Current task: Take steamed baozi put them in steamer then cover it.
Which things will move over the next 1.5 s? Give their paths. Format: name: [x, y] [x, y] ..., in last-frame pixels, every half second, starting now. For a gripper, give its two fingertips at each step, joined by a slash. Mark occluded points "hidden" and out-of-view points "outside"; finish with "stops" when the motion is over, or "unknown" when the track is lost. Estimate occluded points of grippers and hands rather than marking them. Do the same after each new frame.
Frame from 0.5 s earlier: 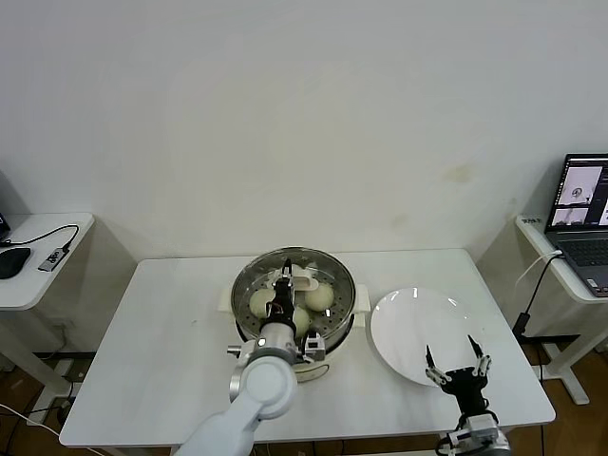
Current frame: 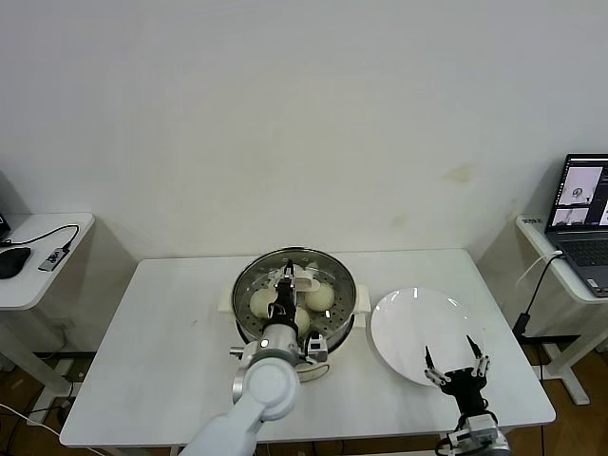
robot's left gripper: [293, 244]/[294, 246] [288, 239]/[292, 258] [258, 253]/[277, 284] [186, 296]/[231, 311]
robot's right gripper: [469, 324]/[429, 333] [467, 328]/[427, 338] [466, 329]/[426, 339] [457, 333]/[416, 343]

